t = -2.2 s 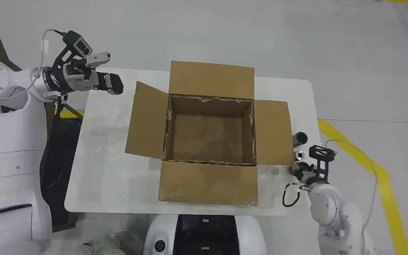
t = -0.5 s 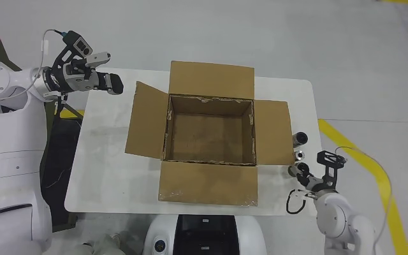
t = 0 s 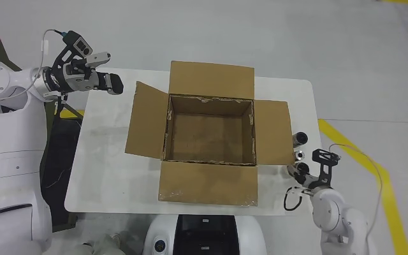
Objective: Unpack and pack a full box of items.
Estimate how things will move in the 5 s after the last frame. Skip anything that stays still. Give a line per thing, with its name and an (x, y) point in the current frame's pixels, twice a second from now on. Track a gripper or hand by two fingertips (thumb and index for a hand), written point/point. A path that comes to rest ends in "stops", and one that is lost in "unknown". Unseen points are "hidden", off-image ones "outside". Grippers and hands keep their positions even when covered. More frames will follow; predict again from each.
cardboard box: (210, 131) (210, 131) (210, 131) (210, 131) (210, 131) (208, 131) (201, 129) stops
dark metal cylinder: (299, 170) (299, 170) (299, 170) (301, 168) (306, 161) (302, 143) (278, 122) (251, 119) (225, 117) (205, 117) (192, 122)
robot's right gripper: (287, 165)/(322, 177) (285, 165)/(319, 176) (293, 166)/(306, 170) (294, 165)/(308, 170) (301, 160)/(316, 163) (294, 137)/(311, 138) (272, 119)/(289, 118) (245, 118)/(263, 114) (211, 118)/(227, 112) (196, 116)/(210, 111) (182, 124)/(196, 119)

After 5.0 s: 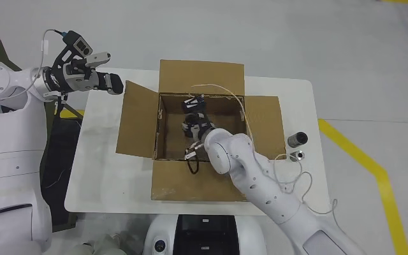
dark metal cylinder: (192, 122) (186, 126) (186, 128) stops
robot's right gripper: (182, 124)/(196, 119) (178, 127)/(191, 123) (176, 131)/(193, 125) (173, 128)/(200, 119) (189, 127)/(223, 114) (230, 124)/(268, 118) (273, 132)/(309, 135) (292, 149)/(324, 157) (287, 156)/(316, 164) (286, 154)/(312, 162) (286, 151)/(308, 158)

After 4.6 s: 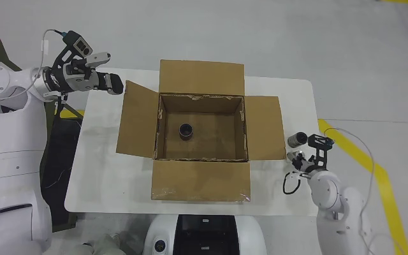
small silver cylinder: (297, 156) (297, 156) (297, 156) (296, 157) (297, 156) (294, 143) (288, 122) (250, 114) (216, 118) (207, 122) (205, 126)
robot's right gripper: (286, 153)/(312, 161) (286, 151)/(307, 158) (291, 153)/(299, 156) (291, 154)/(300, 157) (287, 154)/(296, 156) (296, 146)/(307, 147) (285, 120)/(297, 119) (236, 112)/(247, 108) (206, 120)/(216, 116) (200, 126)/(208, 122) (199, 127)/(207, 124)

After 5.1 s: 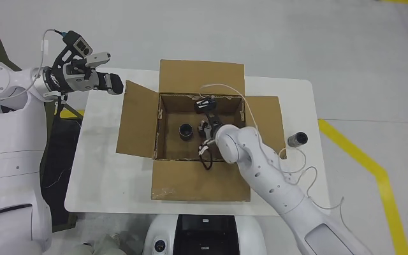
robot's right gripper: (199, 127)/(207, 124) (196, 130)/(210, 125) (195, 128)/(211, 123) (197, 122)/(215, 116) (215, 116)/(237, 110) (263, 110)/(289, 110) (298, 121)/(321, 127) (298, 130)/(321, 139) (291, 135)/(313, 143) (285, 132)/(311, 142) (290, 133)/(305, 138)

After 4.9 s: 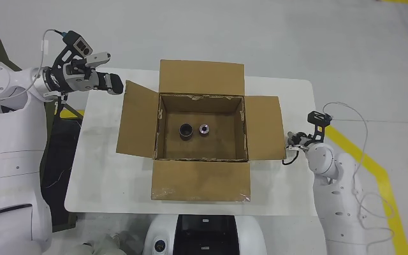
dark metal cylinder: (298, 140) (298, 137) (301, 131) (304, 116) (287, 112) (258, 115) (228, 118) (221, 120) (220, 122) (220, 124) (220, 129)
robot's right gripper: (287, 132)/(308, 140) (291, 132)/(305, 136) (294, 126)/(309, 130) (300, 112)/(317, 116) (281, 99)/(299, 99) (233, 112)/(252, 107) (213, 118)/(230, 112) (211, 122)/(226, 117) (211, 122)/(226, 119) (211, 123)/(225, 120) (208, 125)/(227, 121)

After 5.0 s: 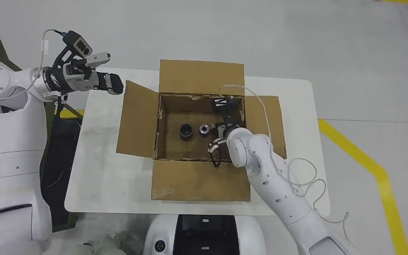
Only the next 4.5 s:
robot's right gripper: (208, 125)/(227, 121) (205, 121)/(227, 116) (205, 125)/(229, 120) (235, 128)/(260, 127) (291, 122)/(298, 131) (296, 126)/(300, 139) (278, 131)/(283, 140) (277, 132)/(279, 141) (281, 130)/(278, 138) (277, 124)/(272, 131)

